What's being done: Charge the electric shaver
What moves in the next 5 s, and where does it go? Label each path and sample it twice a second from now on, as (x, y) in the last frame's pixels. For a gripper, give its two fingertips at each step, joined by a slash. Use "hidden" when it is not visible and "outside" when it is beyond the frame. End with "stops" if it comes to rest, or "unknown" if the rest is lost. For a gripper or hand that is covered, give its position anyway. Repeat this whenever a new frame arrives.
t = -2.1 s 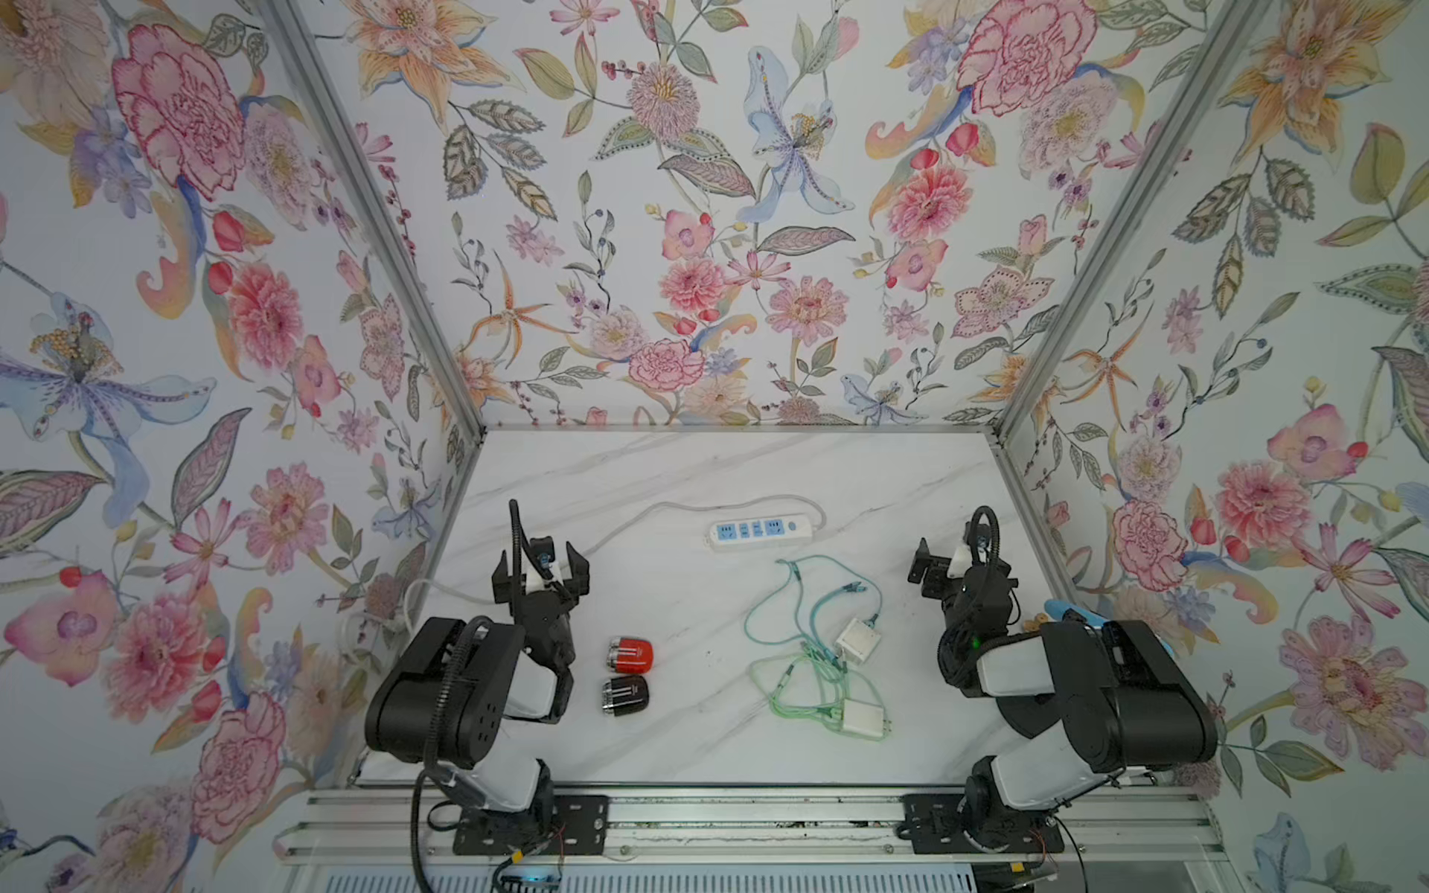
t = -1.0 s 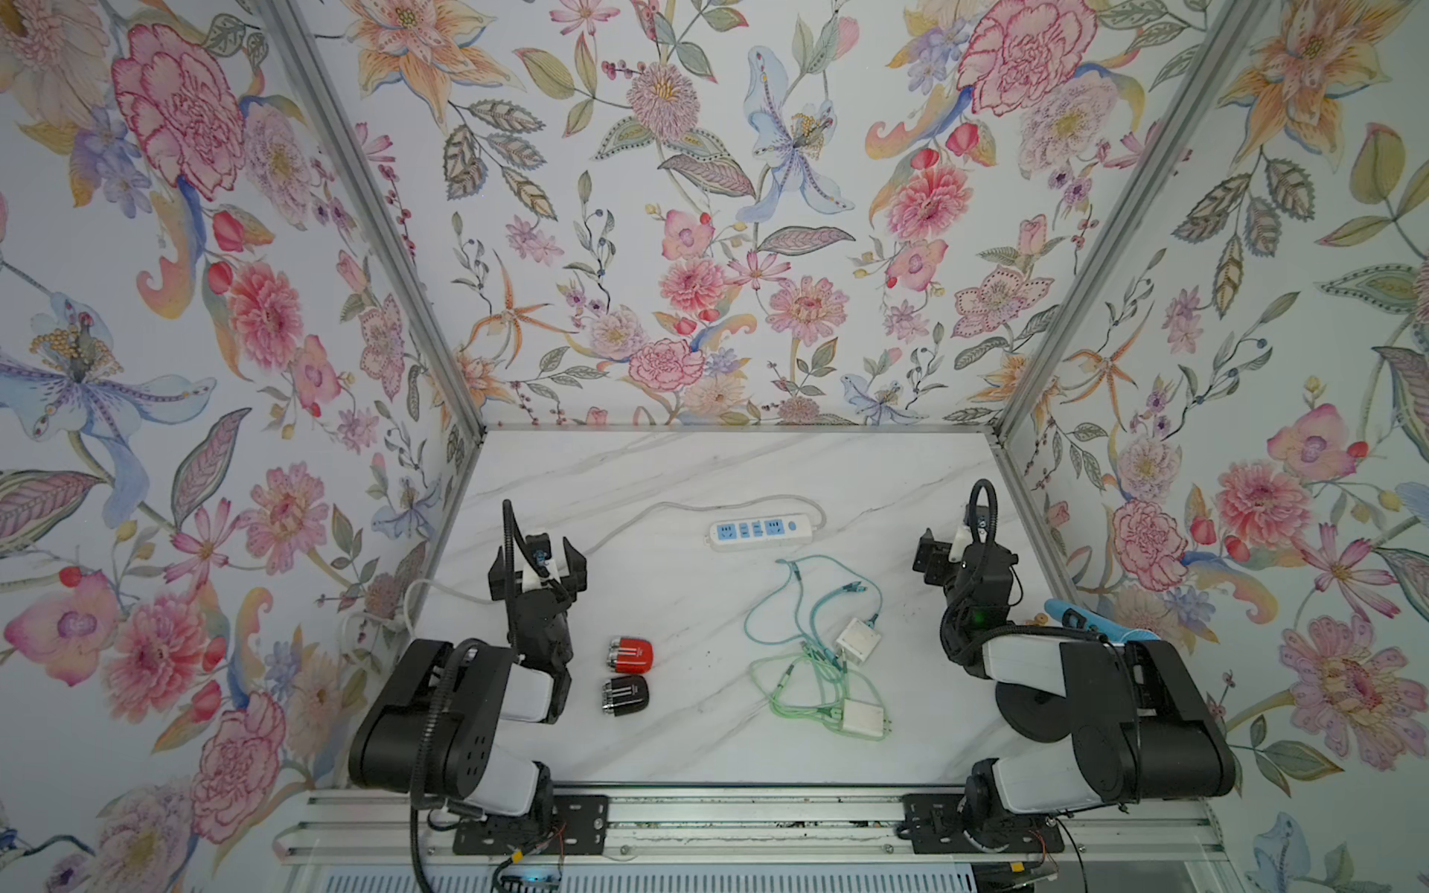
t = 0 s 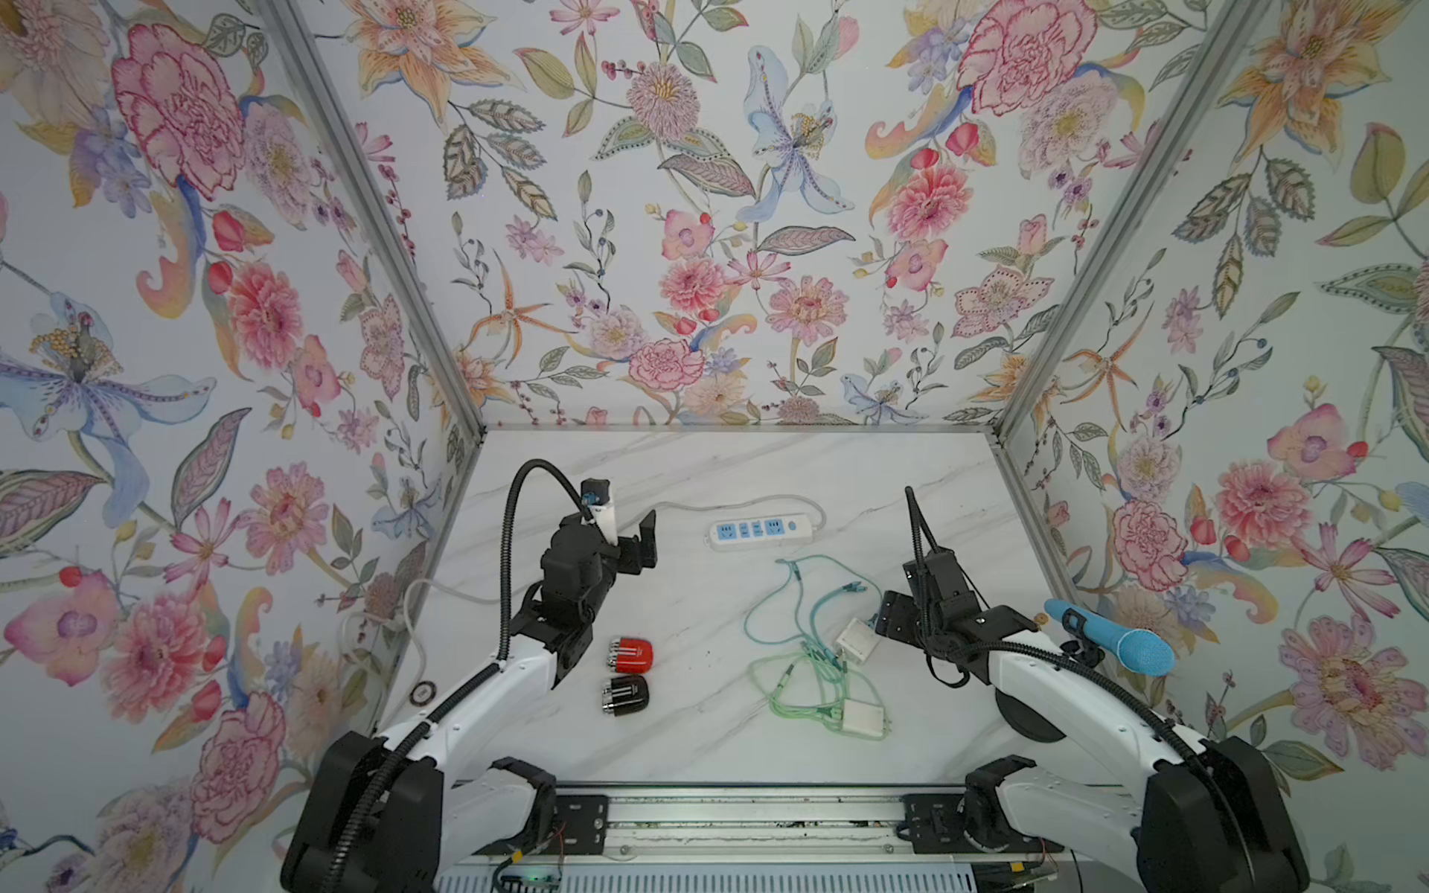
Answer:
white charger with teal cable: (857, 641) (857, 641) (857, 637) (859, 617) (860, 583) (853, 583) (849, 580) (844, 578) (840, 576) (820, 572) (815, 581)
robot's left gripper: (604, 512)/(655, 512) (630, 518)/(677, 523) (654, 527)/(695, 534) (689, 533)/(726, 547) (770, 564)/(802, 599) (810, 552)/(838, 597) (826, 562)/(846, 607) (835, 575)/(845, 598) (837, 585)/(843, 599) (808, 571)/(812, 584) (804, 586)/(806, 601)
robot's right gripper: (883, 613)/(929, 627) (873, 610)/(903, 623) (878, 605)/(883, 607) (879, 582)/(880, 582) (877, 537)/(878, 537) (865, 543)/(866, 543) (860, 544)/(861, 544) (855, 546)/(856, 545) (853, 547)/(879, 543) (851, 606)/(877, 590) (826, 598)/(846, 576)

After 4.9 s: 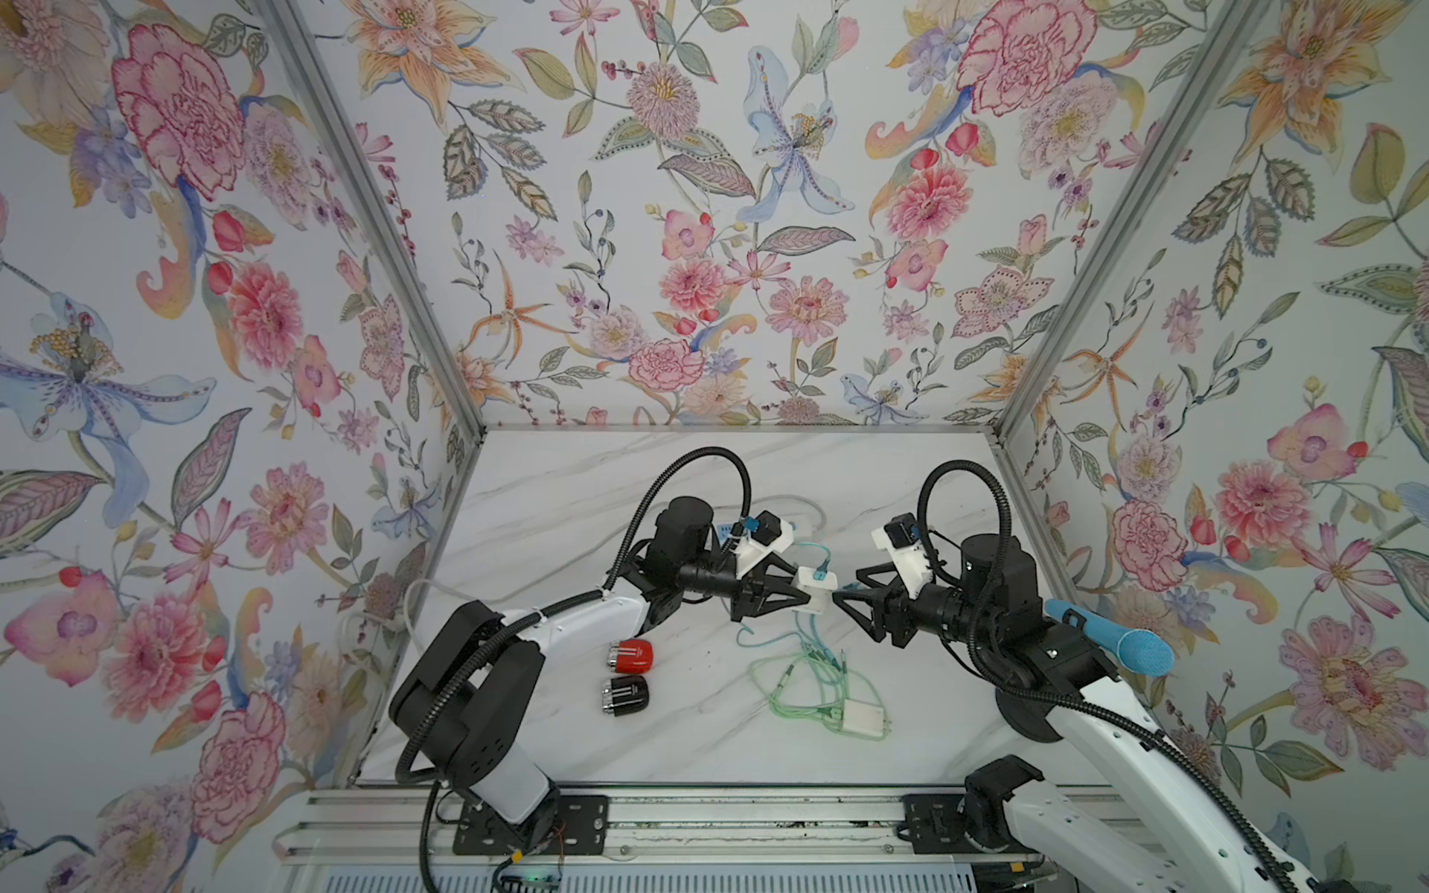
white charger with teal cable: (815, 580) (813, 585) (810, 587) (807, 586) (811, 574) (822, 547) (804, 522) (779, 513) stops
robot's left gripper: (805, 584)/(807, 598) (803, 588)/(805, 602) (802, 593)/(804, 607) (801, 595)/(802, 609) (799, 577)/(803, 602) (768, 560)/(779, 588) (717, 537)/(737, 561) (667, 518)/(696, 535) (658, 517)/(687, 532) stops
robot's right gripper: (834, 596)/(856, 575) (816, 607)/(835, 585) (810, 603)/(823, 584) (807, 603)/(817, 587) (809, 594)/(820, 581) (820, 560)/(835, 551) (796, 529)/(812, 525) (771, 507)/(787, 503) stops

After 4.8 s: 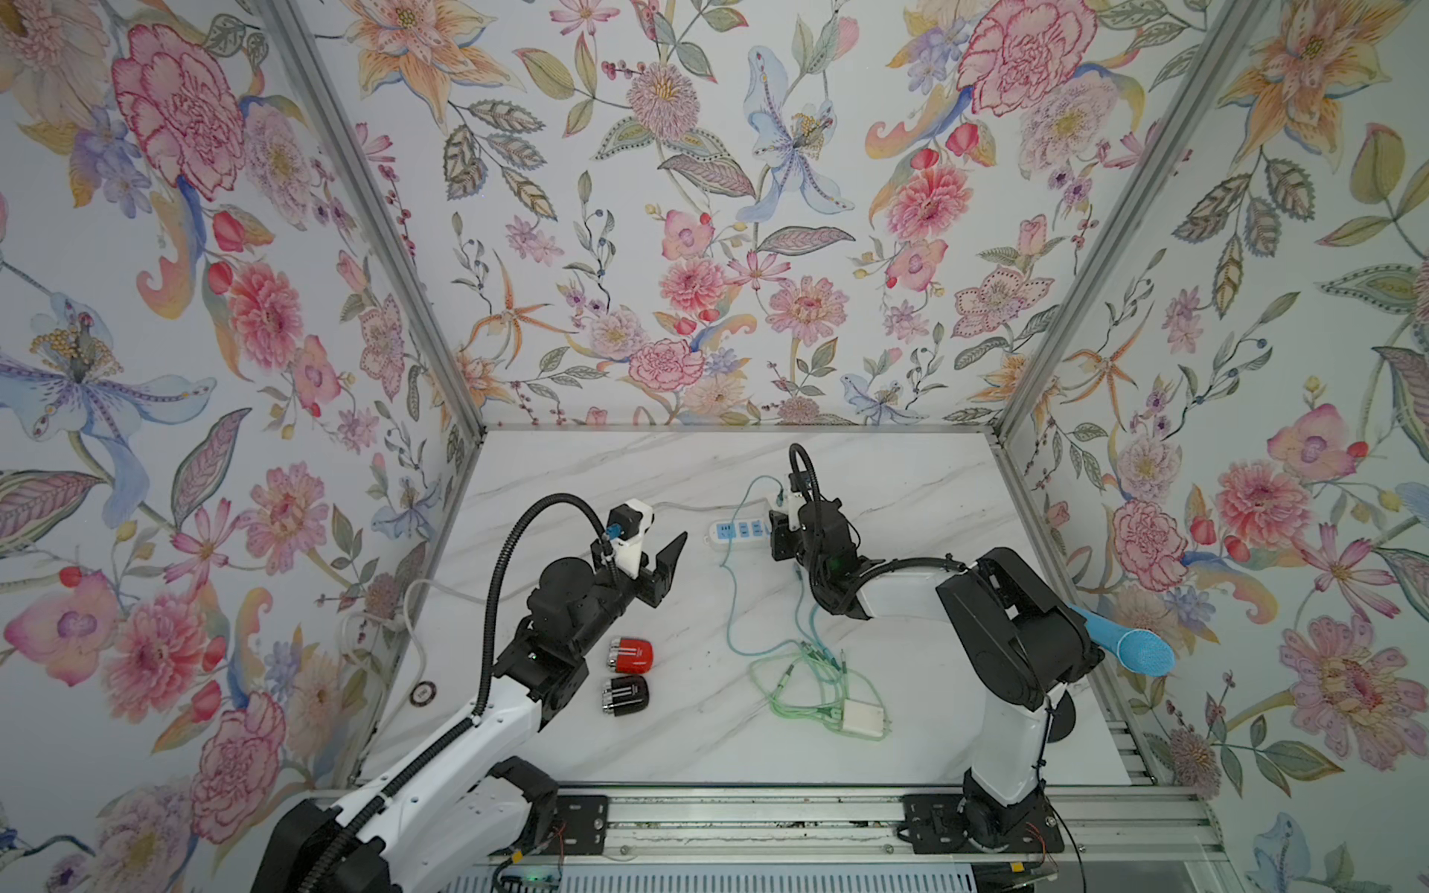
white charger with teal cable: (779, 520) (779, 520) (782, 513) (776, 515) (770, 517) (760, 519) (731, 524) (726, 526) (724, 529) hidden hidden
robot's left gripper: (656, 520)/(686, 534) (655, 523)/(685, 537) (655, 524)/(684, 538) (655, 525)/(684, 538) (654, 524)/(683, 538) (643, 522)/(674, 533) (600, 531)/(633, 533) (591, 534)/(624, 534) stops
robot's right gripper: (771, 513)/(787, 511) (771, 514)/(786, 510) (772, 505)/(787, 502) (775, 509)/(791, 507) (772, 513)/(788, 511) (744, 510)/(760, 505) (719, 518)/(735, 513) stops

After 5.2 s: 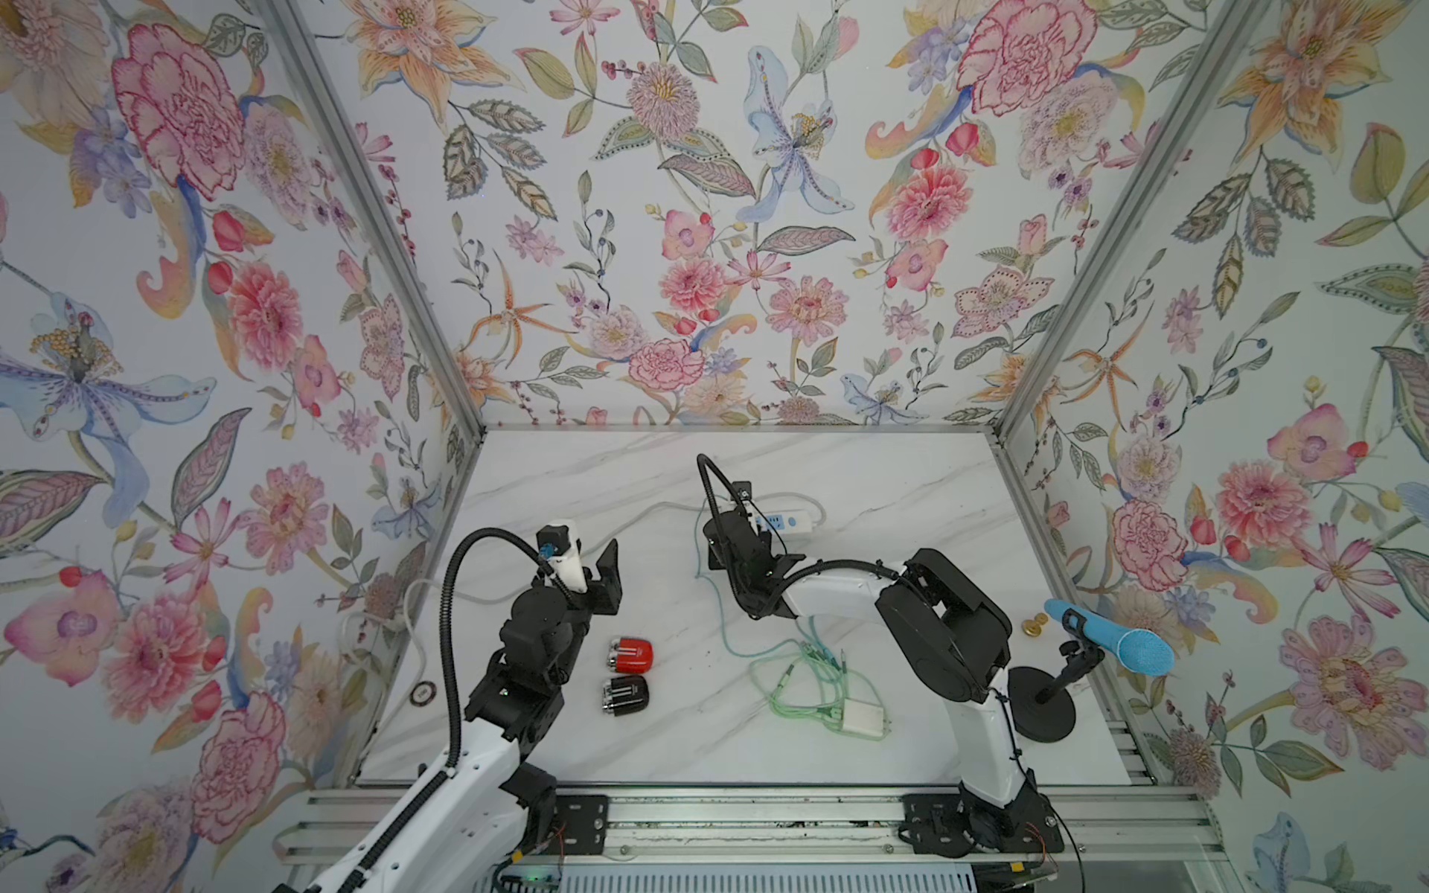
white and blue power strip: (759, 527) (767, 519) (771, 514) (773, 511) hidden hidden hidden hidden hidden hidden (755, 455)
robot's right gripper: (723, 527)/(740, 527) (737, 520)/(753, 518) (734, 518)/(754, 514) (734, 511)/(753, 506) (735, 500)/(750, 497) (734, 481)/(748, 477) (731, 471)/(744, 466) (727, 463)/(739, 457) (729, 465)/(741, 458) (729, 468)/(742, 458) (736, 486)/(749, 476)

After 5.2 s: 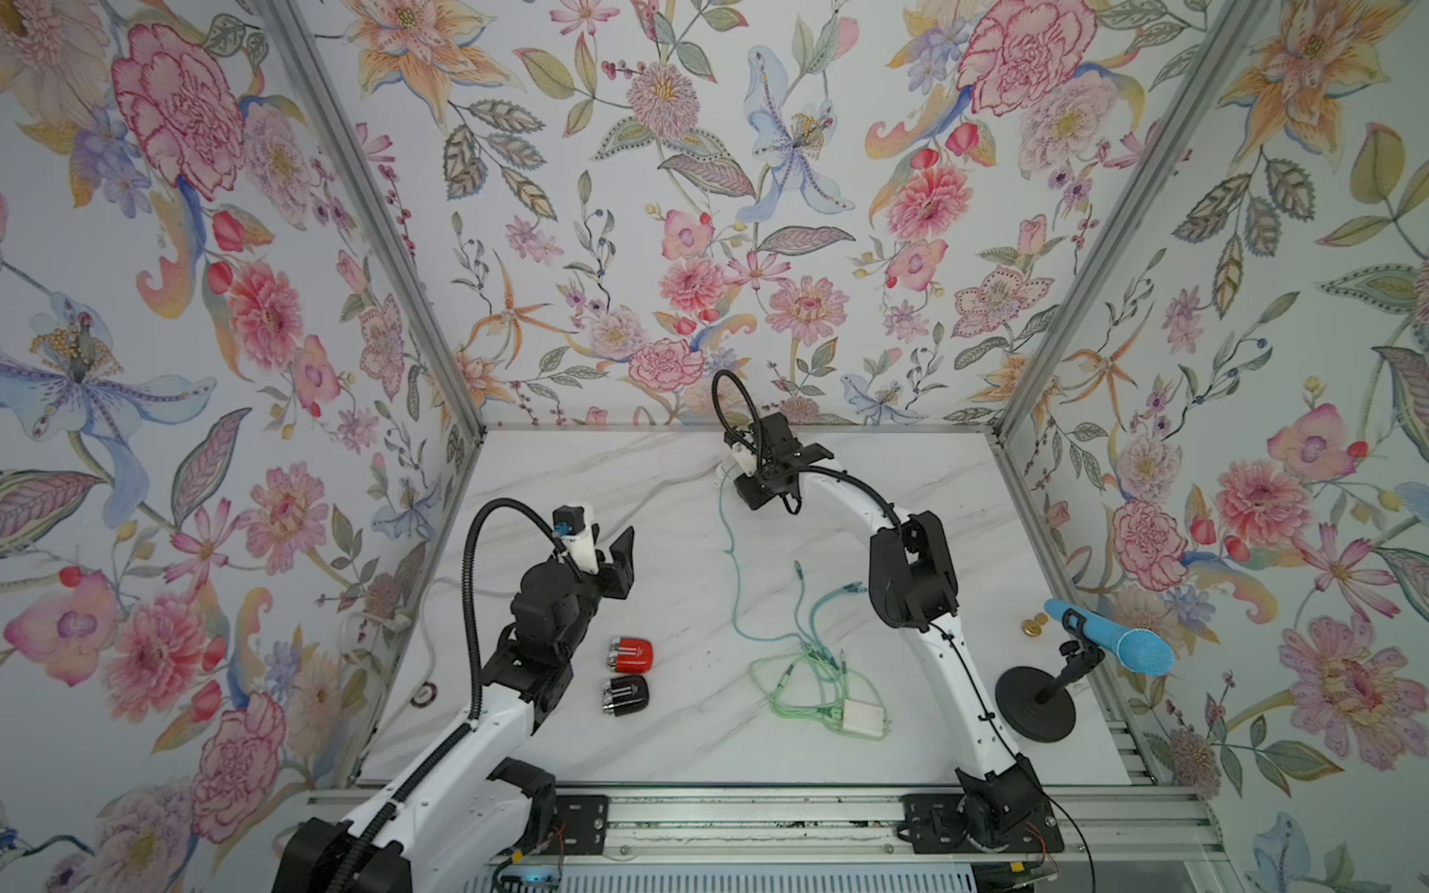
white charger with teal cable: (730, 469) (730, 469) (730, 469) (730, 469) (730, 469) (733, 470) (738, 472) (748, 478) (749, 490) (746, 507) (731, 542)
white and blue power strip: (755, 455) (755, 453) (753, 453) (753, 453) (753, 453) (753, 454) (755, 456) (759, 462) (757, 474) (755, 491) (749, 526)
robot's left gripper: (602, 529)/(632, 529) (604, 528)/(635, 528) (645, 468)/(673, 470) (677, 418)/(700, 419) (697, 399)/(715, 399) (693, 410)/(713, 408) (717, 430)/(737, 428) (718, 462)/(737, 462) (723, 476)/(742, 476) (718, 491)/(737, 490) (708, 508)/(729, 509)
robot's right gripper: (739, 492)/(754, 482) (743, 466)/(762, 454) (774, 425)/(797, 422) (770, 426)/(796, 431) (777, 424)/(797, 430) (774, 431)/(796, 435) (768, 439)/(792, 439) (772, 451)/(797, 451) (762, 451)/(789, 452) (760, 472)/(787, 473) (745, 534)/(776, 535)

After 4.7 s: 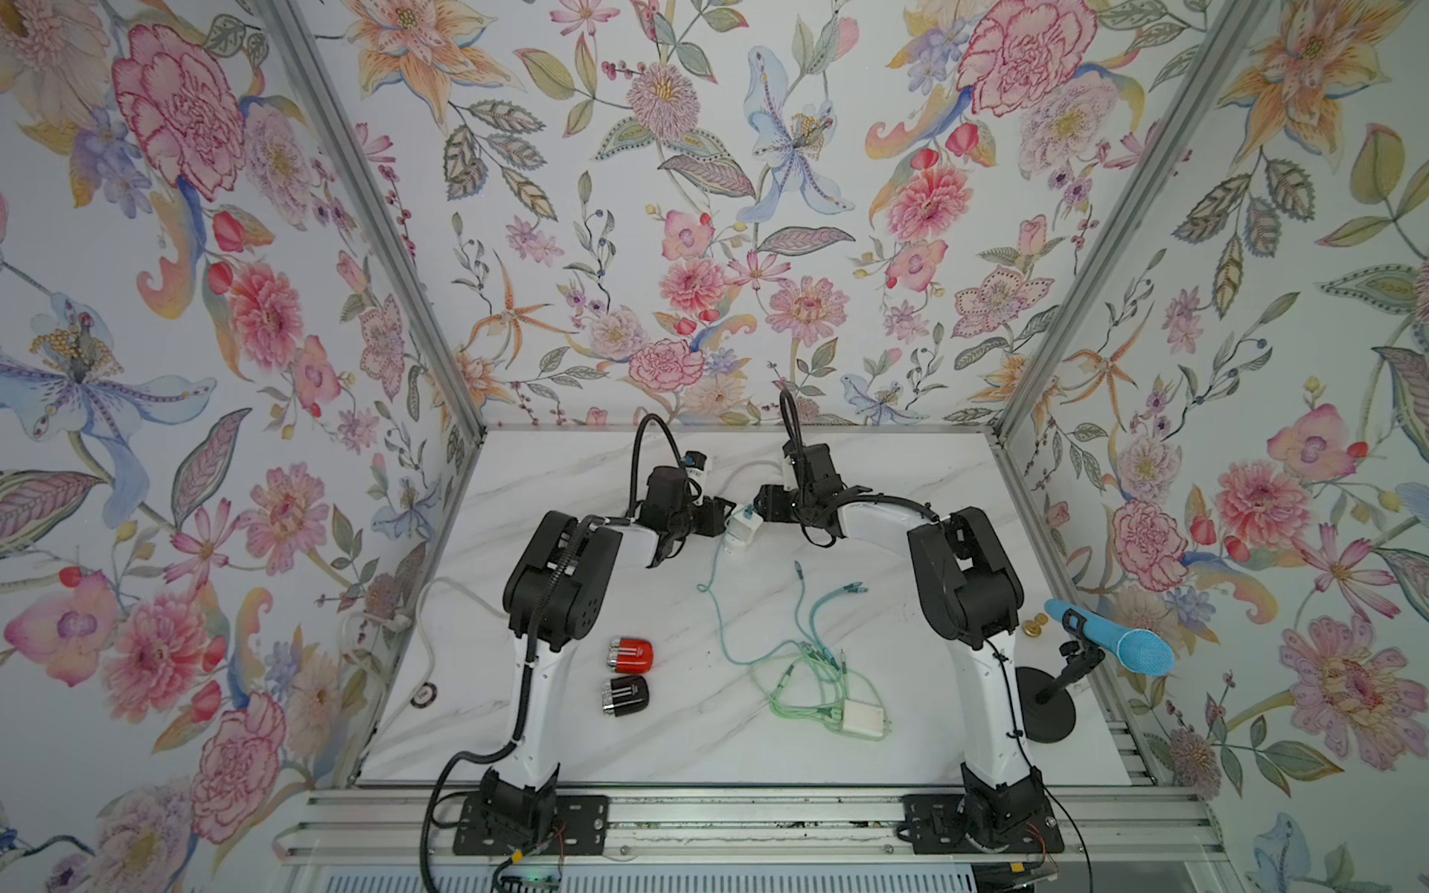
white charger with teal cable: (741, 525) (724, 553) (719, 560) (727, 552) (740, 537) (744, 531) (744, 531) (744, 531) hidden hidden hidden
white and blue power strip: (753, 511) (747, 536) (748, 540) (755, 537) (770, 535) (779, 531) (779, 531) hidden hidden hidden hidden
robot's left gripper: (716, 504)/(736, 504) (694, 494)/(717, 495) (638, 472)/(665, 472) (612, 493)/(642, 493) (613, 507)/(643, 507) (610, 506)/(640, 506) (572, 491)/(609, 487) (557, 491)/(599, 489) (546, 497)/(588, 495) stops
robot's right gripper: (754, 502)/(781, 503) (751, 524)/(784, 523) (758, 480)/(784, 468) (778, 497)/(797, 487) (823, 499)/(842, 497) (799, 493)/(829, 485) (754, 572)/(790, 554) (732, 542)/(762, 529) (734, 522)/(748, 515) stops

